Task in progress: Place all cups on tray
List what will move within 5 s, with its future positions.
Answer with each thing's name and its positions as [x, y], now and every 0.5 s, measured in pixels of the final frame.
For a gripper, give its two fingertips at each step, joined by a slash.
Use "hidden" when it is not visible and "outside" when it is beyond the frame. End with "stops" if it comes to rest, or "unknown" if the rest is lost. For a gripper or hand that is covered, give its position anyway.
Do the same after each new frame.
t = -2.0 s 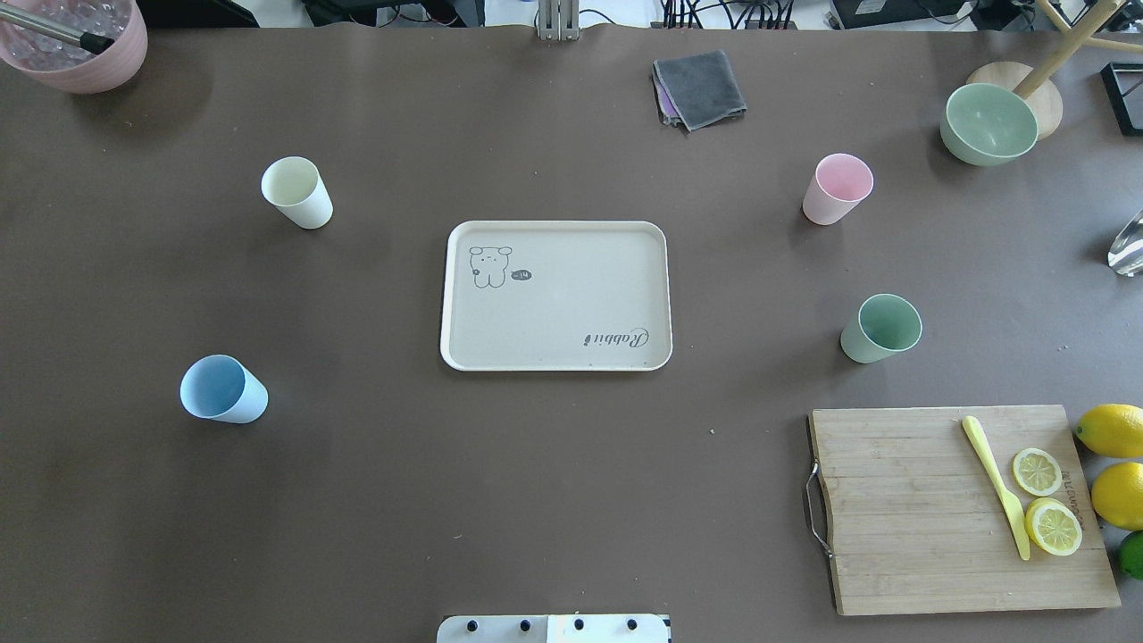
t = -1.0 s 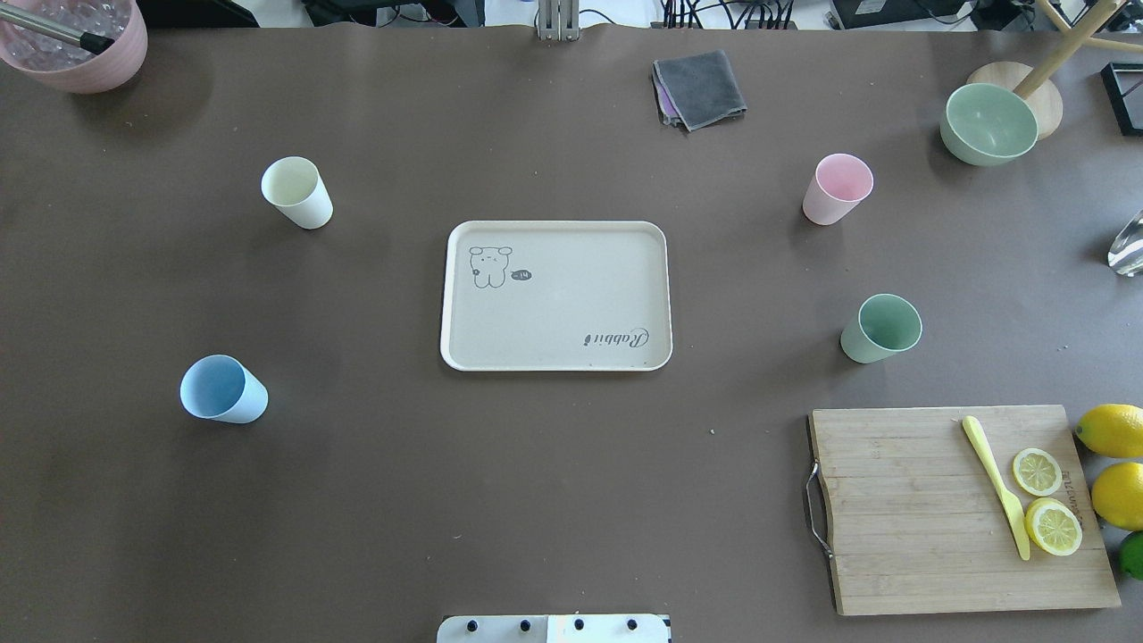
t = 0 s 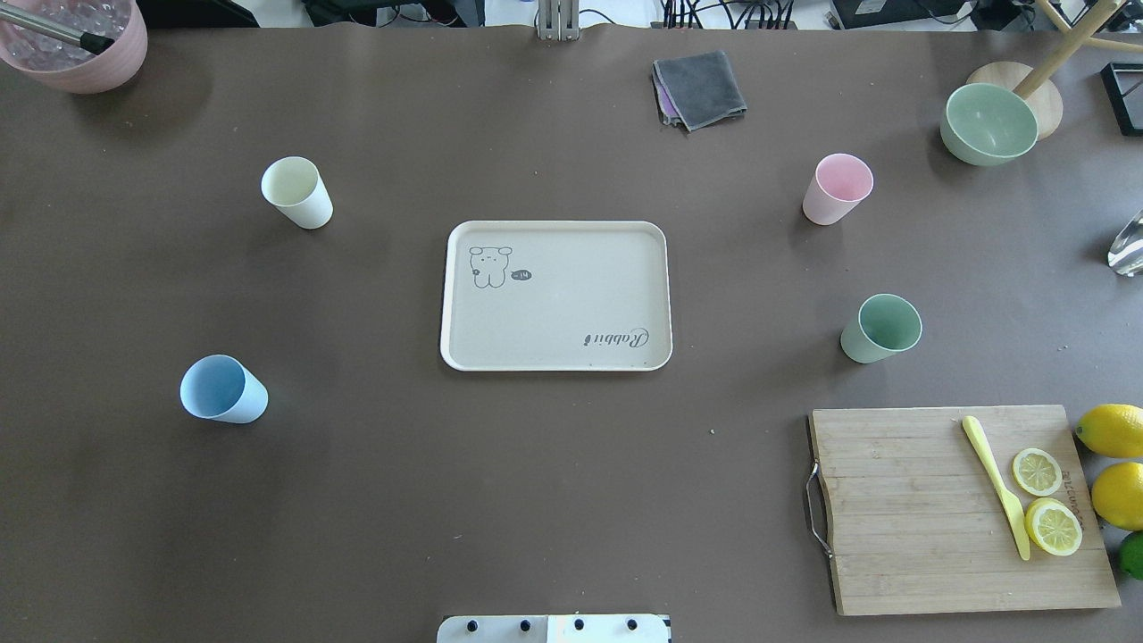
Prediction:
green cup: [880, 329] [880, 329] [880, 329] [880, 329] [880, 329] [830, 308] [716, 296] [653, 315] [626, 316] stops
blue cup: [223, 389] [223, 389] [223, 389] [223, 389] [223, 389] [223, 389] [223, 389] [223, 389] [231, 386] [340, 335] [439, 296]
robot's left gripper: outside outside outside outside outside outside/[15, 259] [103, 310]/[172, 304] [162, 365]/[223, 366] [192, 381]/[223, 382] [311, 335]/[313, 335] [420, 295]/[422, 295]
robot's right gripper: outside [1106, 287]/outside [951, 304]/[1005, 291] [883, 327]/[933, 317] [886, 333]/[914, 328] [854, 314]/[856, 313] [740, 301]/[742, 301] [669, 325]/[671, 326] [648, 323]/[650, 323] [644, 323]/[646, 324] [633, 312]/[666, 316]

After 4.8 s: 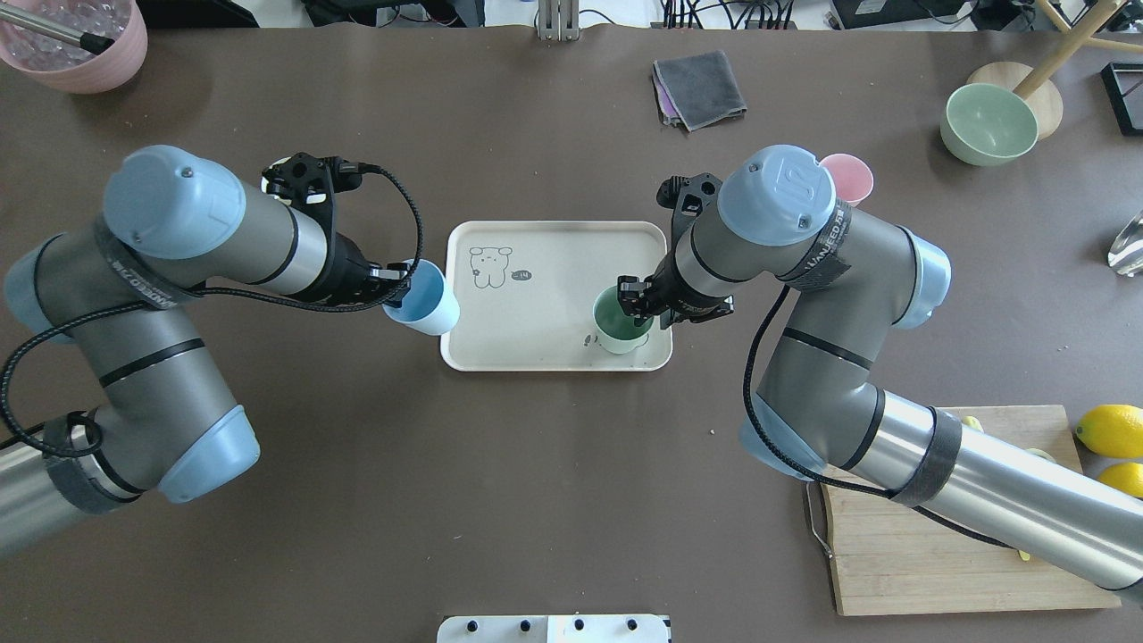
blue cup: [420, 298] [473, 292] [497, 297] stops
pink cup: [836, 188] [836, 188] [836, 188] [836, 188] [836, 188] [822, 189] [743, 186] [661, 230] [586, 283] [596, 266] [606, 250]
cream cup: [296, 191] hidden hidden [296, 191] [296, 191] [296, 191] [296, 191] [296, 191] [300, 190] [344, 177] [388, 167]
robot's left gripper: [389, 301]/[391, 301] [460, 292]/[462, 292] [449, 291]/[482, 288] [313, 232]/[379, 227] [185, 215]/[253, 213] [151, 224]/[213, 224] [196, 198]/[253, 197] [230, 183]/[281, 182] [254, 199]/[287, 199] [288, 192]/[290, 192] [361, 172]/[362, 172]
robot's right gripper: [642, 319]/[654, 320] [663, 273]/[723, 282] [787, 201]/[851, 206] [848, 175]/[908, 178] [840, 186]/[895, 189] [831, 203]/[853, 204] [777, 188]/[780, 188] [663, 234]/[665, 235] [610, 288]/[612, 288] [608, 290]/[610, 290] [629, 258]/[632, 258]

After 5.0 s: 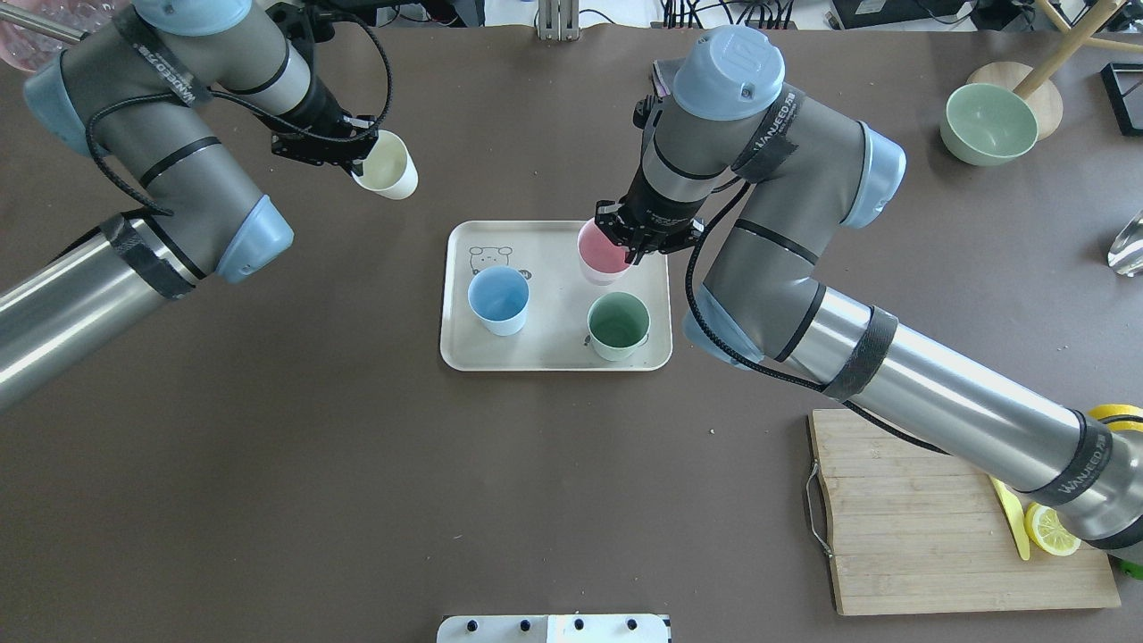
cream cup: [384, 164] [425, 193] [465, 222] [488, 236] [490, 232] stops
robot's left gripper: [353, 172]/[355, 172] [433, 188]/[435, 188] [458, 219]/[461, 219] [402, 208]/[457, 202] [316, 182]/[387, 180] [95, 165]/[168, 181] outside outside outside outside outside
robot's right gripper: [627, 259]/[630, 259] [628, 252]/[644, 255] [633, 219]/[690, 232] [658, 196]/[723, 213] [697, 165]/[762, 182] [867, 143]/[933, 146] [1062, 185]/[1127, 174] [1131, 215]/outside [1133, 218]/outside [1130, 222]/outside [1130, 234]/outside

